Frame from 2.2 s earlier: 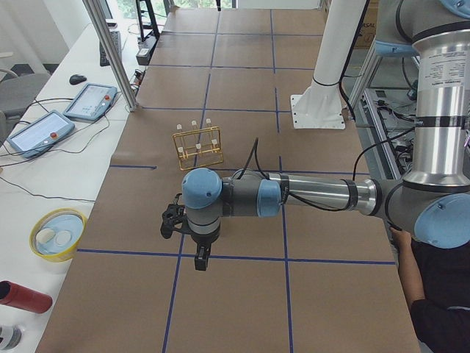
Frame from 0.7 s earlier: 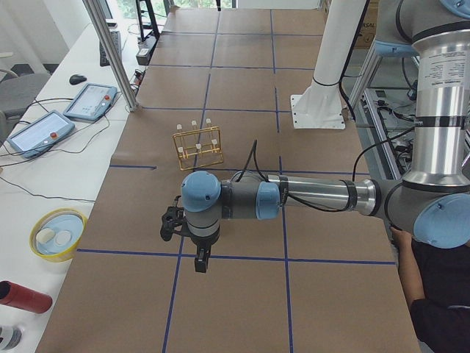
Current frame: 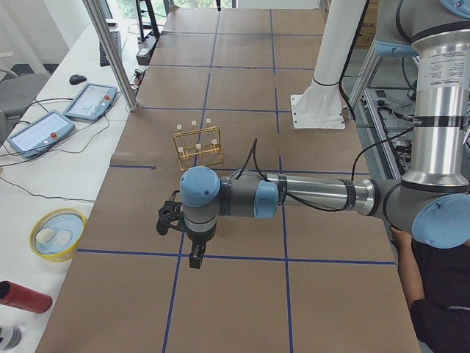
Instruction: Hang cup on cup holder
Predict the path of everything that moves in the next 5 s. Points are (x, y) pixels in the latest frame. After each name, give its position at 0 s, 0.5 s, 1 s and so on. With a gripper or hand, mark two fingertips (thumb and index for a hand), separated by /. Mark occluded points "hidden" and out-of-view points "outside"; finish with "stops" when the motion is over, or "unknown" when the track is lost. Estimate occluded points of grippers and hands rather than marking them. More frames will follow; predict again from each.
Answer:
robot's left gripper: (197, 263)/(204, 235) (187, 257)/(195, 229) (180, 239)/(188, 214) (184, 204)/(190, 182) (187, 183)/(192, 163) (195, 181)/(199, 161) (203, 187)/(205, 166) (205, 201)/(207, 179) (209, 208)/(210, 187) (211, 212)/(212, 192) (211, 214)/(211, 195)

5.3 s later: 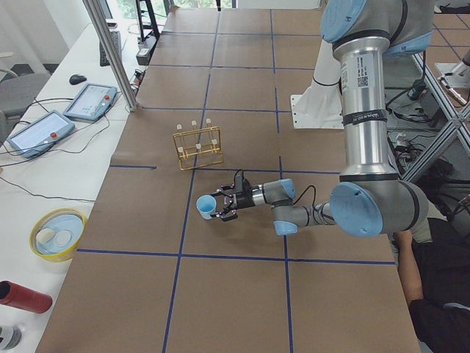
light blue cup: (206, 207) (206, 207) (206, 207) (206, 206) (205, 205) (205, 206) (204, 207) (206, 196) (208, 183) (209, 175) (211, 167)
robot's left gripper: (210, 215)/(211, 196) (209, 215)/(210, 197) (208, 214)/(209, 196) (208, 216)/(208, 198) (204, 219)/(204, 200) (202, 220)/(202, 201) (200, 218)/(200, 204) (200, 207)/(200, 193) (204, 188)/(206, 175) (205, 181)/(209, 170) (202, 173)/(208, 169)

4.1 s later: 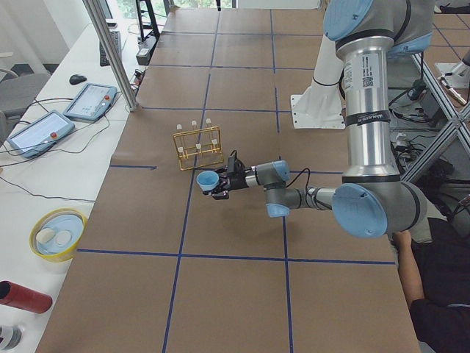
light blue cup: (208, 182) (209, 174) (211, 166) (210, 160) (206, 154) (204, 148) (207, 139) (210, 134) (217, 132) (218, 138) (219, 141)
green-handled reacher tool: hidden hidden hidden (447, 221) (432, 228) (421, 233) (418, 227) (414, 220) (414, 216) stops
human hand on the left: (405, 229)/(393, 231) outside outside outside outside (409, 233)/(398, 234) (418, 231)/(405, 230) (422, 234)/(408, 227) (424, 235)/(409, 228) (423, 234)/(408, 229) (421, 233)/(407, 229)
human hand on the right: outside outside outside (438, 229)/(433, 236) (430, 229)/(426, 235) (424, 226)/(419, 232) (421, 218)/(417, 225) (419, 214)/(418, 224) (417, 211)/(419, 224) (414, 212)/(418, 226) (413, 213)/(418, 226)
robot's left gripper: (204, 186)/(207, 173) (205, 180)/(209, 170) (202, 172)/(208, 168) (199, 160)/(205, 164) (195, 155)/(199, 165) (194, 138)/(196, 154) (199, 132)/(199, 150) (204, 126)/(202, 143) (210, 124)/(209, 141) (211, 132)/(211, 148) (211, 135)/(211, 151)

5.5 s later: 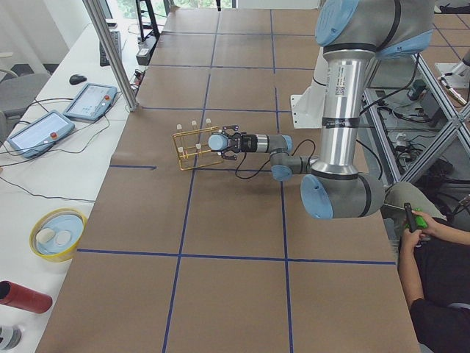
green-handled reacher tool: (411, 215) (409, 210) (407, 208) (405, 207) (406, 207) (407, 208) (408, 209) (413, 205) (421, 198) hidden hidden
black handheld device: (410, 218) (407, 216) (407, 215) (408, 215) (409, 216) (410, 218) (410, 223) (406, 225) (402, 224) hidden hidden
human hand on the left: (421, 231)/(408, 229) (416, 225)/(410, 228) (415, 223)/(412, 228) (416, 223)/(413, 229) (417, 225)/(414, 230) (418, 226)/(413, 230) (416, 227)/(407, 230) (415, 226)/(401, 229) (413, 225)/(397, 228) (405, 229)/(393, 230) (397, 232)/(389, 232)
human hand on the right: (413, 212)/(419, 226) (417, 211)/(416, 222) (418, 210)/(415, 219) (417, 209)/(414, 218) (417, 209)/(416, 219) (418, 209)/(416, 219) (417, 209)/(413, 218) (418, 203)/(415, 212) (421, 196)/(419, 205) outside outside
robot's left gripper: (211, 135)/(210, 150) (211, 135)/(210, 150) (210, 135)/(210, 150) (210, 135)/(210, 150) (210, 135)/(210, 150) (212, 132)/(211, 152) (211, 131)/(211, 151) (213, 133)/(212, 154) (215, 136)/(214, 156) (215, 146)/(217, 156) (216, 153)/(223, 150)

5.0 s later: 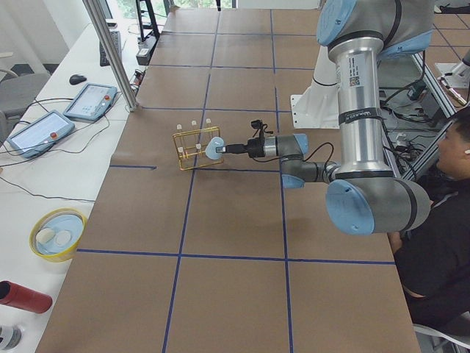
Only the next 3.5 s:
human hand on the left: (397, 232)/(389, 232) (400, 236)/(392, 237) (399, 229)/(390, 230) (395, 217)/(384, 217) (396, 221)/(386, 221) (398, 227)/(389, 225) (400, 232)/(392, 230) (405, 236)/(397, 235)
robot's left gripper: (216, 153)/(223, 149) (218, 154)/(226, 141) (211, 155)/(223, 141) (205, 179)/(218, 163) (204, 215)/(217, 196) (200, 253)/(212, 228) (198, 261)/(206, 233) (198, 257)/(205, 229)

